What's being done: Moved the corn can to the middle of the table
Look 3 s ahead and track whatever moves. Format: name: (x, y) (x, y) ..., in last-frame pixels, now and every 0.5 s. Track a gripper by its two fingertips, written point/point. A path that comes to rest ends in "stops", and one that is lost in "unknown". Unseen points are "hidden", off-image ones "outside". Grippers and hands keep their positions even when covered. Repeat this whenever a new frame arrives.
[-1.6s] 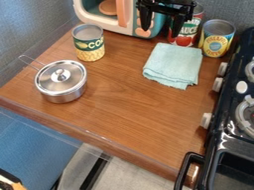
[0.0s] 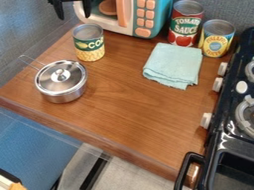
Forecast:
corn can: (89, 43) (93, 46) (97, 49) (110, 66) (122, 85) (127, 97) (128, 100)
black robot gripper: (62, 20)/(87, 18) (75, 31)/(101, 32) (87, 43)/(114, 45) (100, 54)/(128, 56) (114, 69)/(143, 71) (121, 76)/(151, 79) (127, 67)/(158, 70)

